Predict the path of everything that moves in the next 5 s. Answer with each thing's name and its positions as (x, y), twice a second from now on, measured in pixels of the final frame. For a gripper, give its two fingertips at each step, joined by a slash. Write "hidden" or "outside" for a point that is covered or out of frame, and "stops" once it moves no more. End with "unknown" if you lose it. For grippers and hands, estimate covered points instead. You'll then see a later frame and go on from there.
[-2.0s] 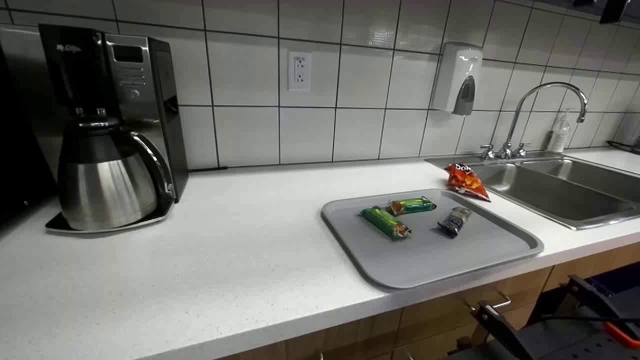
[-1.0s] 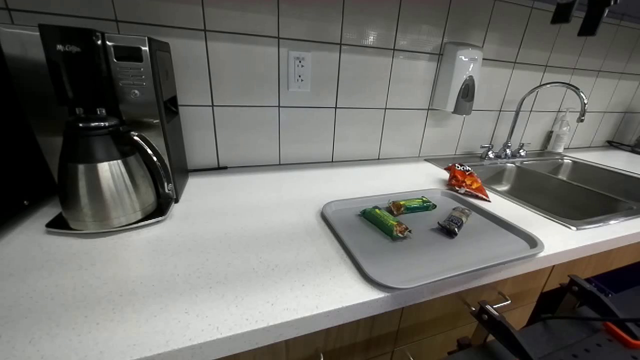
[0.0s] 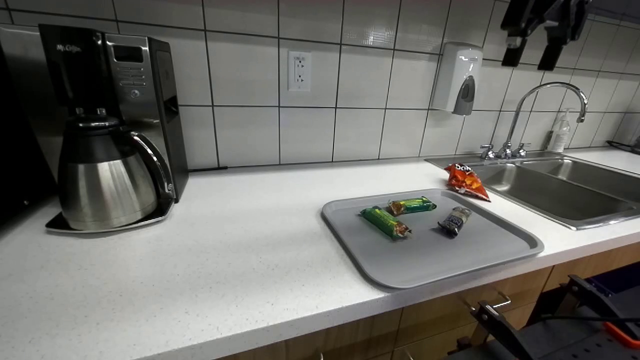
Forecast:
gripper: (541, 70)/(511, 67) (517, 90)/(483, 90) (491, 118)/(458, 119) (470, 139)/(438, 141) (448, 158)/(415, 162) (432, 175)/(399, 181) (422, 188)/(389, 195) (415, 196)/(382, 204) (408, 207)/(376, 216) (404, 214)/(372, 223) (396, 222)/(374, 229)

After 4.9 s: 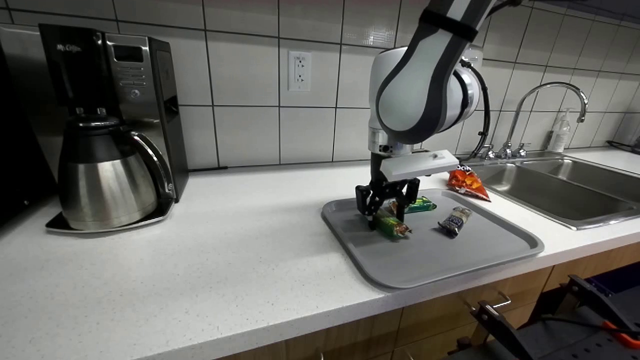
green granola bar: (386, 222) (386, 215) (386, 207) (385, 200) (375, 197) (354, 199) (328, 208) (305, 219) (294, 239) (287, 255) (284, 260)
gripper: (398, 221)/(373, 228) (389, 223)/(375, 227) (388, 212)/(375, 216) (388, 199)/(375, 202) (376, 193)/(362, 197) (355, 197)/(341, 201) (328, 203)/(314, 208) (305, 216)/(290, 223) (293, 236)/(277, 244) (288, 252)/(271, 261) (294, 248)/(263, 265)

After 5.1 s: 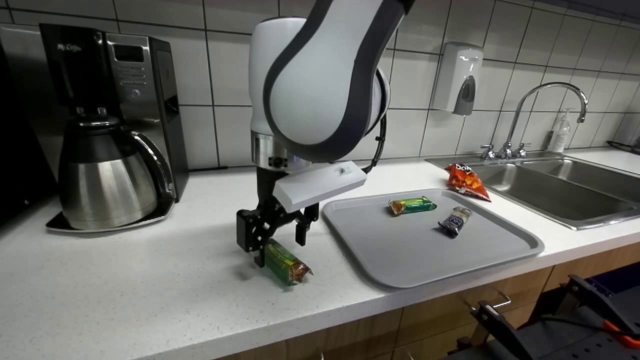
gripper: (297, 243)/(262, 263) (308, 224)/(271, 242) (332, 204)/(297, 217) (361, 188)/(326, 197) (392, 179)/(358, 186) (427, 176)/(392, 181) (452, 176)/(416, 180) (475, 177)/(437, 179) (483, 183)/(441, 183) (486, 196)/(444, 195) (487, 202)/(445, 201)

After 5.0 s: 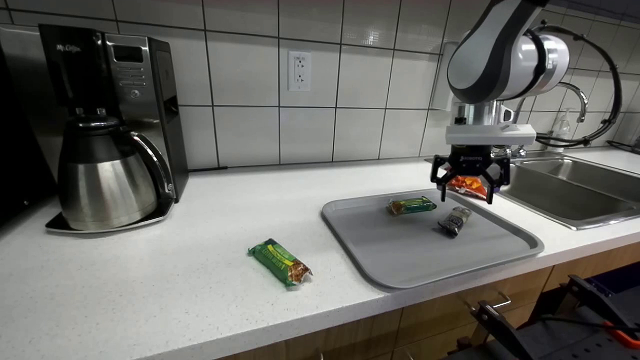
silver and dark blue snack bar: (455, 221) (455, 221) (455, 221) (455, 221) (456, 221) (457, 222) (459, 218) (462, 204) (476, 196) (497, 194) (516, 198)
gripper: (487, 202)/(445, 201) (485, 207)/(444, 206) (484, 211)/(443, 211) (482, 215)/(442, 215) (478, 218)/(445, 218) (466, 219)/(452, 218) (468, 216)/(453, 215) (471, 202)/(456, 201) (485, 194)/(470, 192) (508, 191)/(492, 189) (531, 192)/(515, 190)

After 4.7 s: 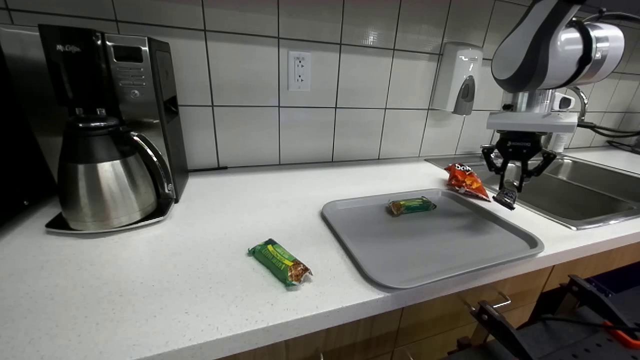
silver and dark blue snack bar: (507, 194) (523, 201) (540, 208) (541, 222) stops
gripper: (519, 191)/(503, 189) (542, 193)/(525, 191) (555, 198)/(538, 195) (563, 205)/(533, 201) (571, 199)/(523, 194) (568, 194)/(521, 190) (568, 196)/(521, 191) (568, 196)/(521, 192) (555, 197)/(509, 194) (525, 194)/(481, 192) (504, 187)/(461, 184)

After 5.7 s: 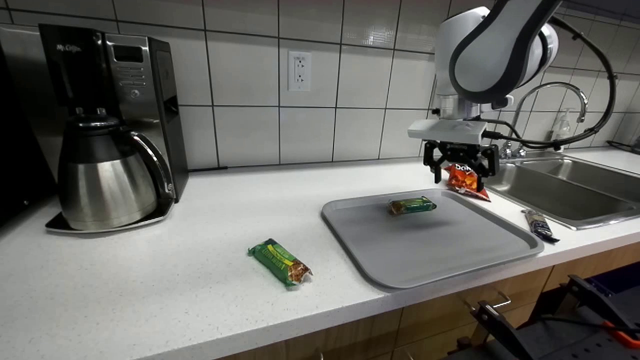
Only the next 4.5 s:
gripper: (478, 190)/(439, 183) (466, 195)/(429, 186) (455, 198)/(421, 187) (445, 200)/(413, 189) (438, 203)/(408, 192) (434, 205)/(404, 195) (432, 209)/(402, 198) (430, 211)/(403, 201) (423, 212)/(409, 206) (421, 209)/(408, 204)

